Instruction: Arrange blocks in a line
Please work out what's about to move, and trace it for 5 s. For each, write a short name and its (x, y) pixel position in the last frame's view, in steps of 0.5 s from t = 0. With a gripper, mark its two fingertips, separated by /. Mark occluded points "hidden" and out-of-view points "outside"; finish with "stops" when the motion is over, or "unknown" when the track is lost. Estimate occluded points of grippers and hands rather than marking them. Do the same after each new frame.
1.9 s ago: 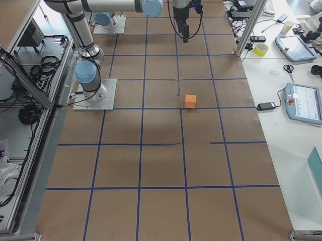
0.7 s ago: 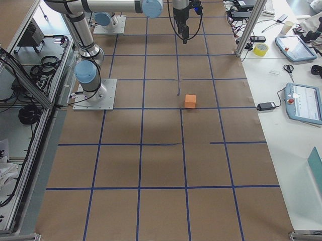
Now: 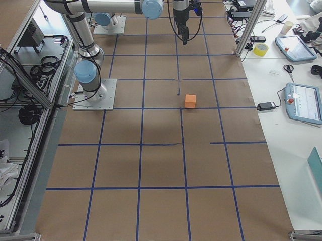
orange block: (190, 101) (190, 101) (190, 101) (190, 101) (190, 101) (190, 101) (190, 101) (190, 101) (190, 101) (190, 101) (193, 96)
robot's right gripper: (181, 35)/(185, 44) (182, 31)/(186, 41) (182, 26)/(184, 37) (184, 32)/(186, 43) (191, 50)/(192, 61) (200, 77)/(200, 88) (199, 90)/(198, 100) (194, 93)/(194, 104) (192, 94)/(191, 105) (191, 96)/(191, 105) (193, 95)/(193, 102)

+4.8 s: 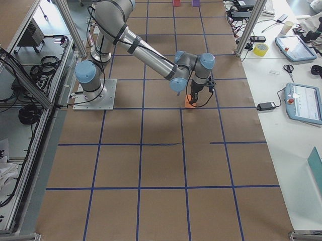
orange block: (191, 101) (199, 84) (204, 69) (201, 58) (197, 47) (194, 46) (191, 47) (190, 48) stops
robot's right gripper: (192, 97)/(192, 103) (200, 83)/(201, 89) (205, 62)/(207, 67) (202, 49)/(203, 54) (196, 42)/(197, 46) (193, 41)/(194, 45) (191, 43)/(192, 48) (190, 44)/(191, 48) (189, 45)/(190, 49) (189, 44)/(190, 50) (192, 40)/(193, 48)

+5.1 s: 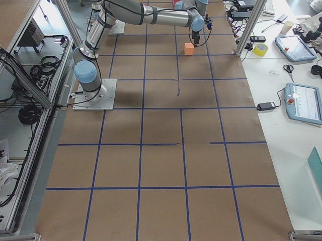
orange block: (189, 49) (189, 49) (189, 49) (189, 49) (189, 49) (189, 49) (189, 49) (189, 48) (191, 30) (192, 13) (194, 2)
robot's left gripper: outside outside (185, 10)/(188, 16) (191, 30)/(194, 36) (192, 39)/(194, 46) (190, 43)/(192, 51) (190, 44)/(192, 51) (190, 46)/(191, 50) (194, 38)/(195, 42) (198, 16)/(199, 20) outside/(194, 2)
robot's right gripper: (193, 40)/(195, 47) (195, 41)/(197, 50) (178, 36)/(180, 46) (174, 34)/(176, 44) stops

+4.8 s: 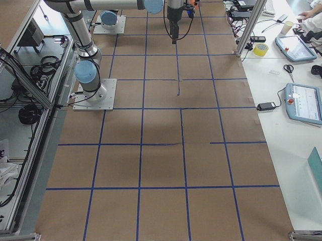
orange block: (194, 2) hidden hidden hidden hidden hidden hidden hidden hidden hidden (186, 3)
robot's left gripper: (195, 3)/(196, 6) outside outside outside outside/(189, 1) outside/(188, 2) outside/(188, 2) (188, 0)/(188, 3) (187, 1)/(188, 3) (186, 0)/(188, 5) outside/(188, 2)

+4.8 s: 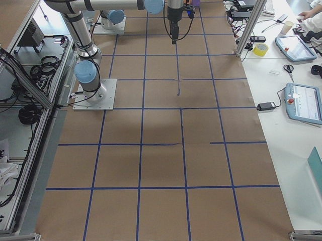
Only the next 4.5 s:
robot's left gripper: outside/(188, 3) outside/(188, 3) outside/(187, 3) outside/(187, 3) outside/(188, 2) outside outside outside outside outside

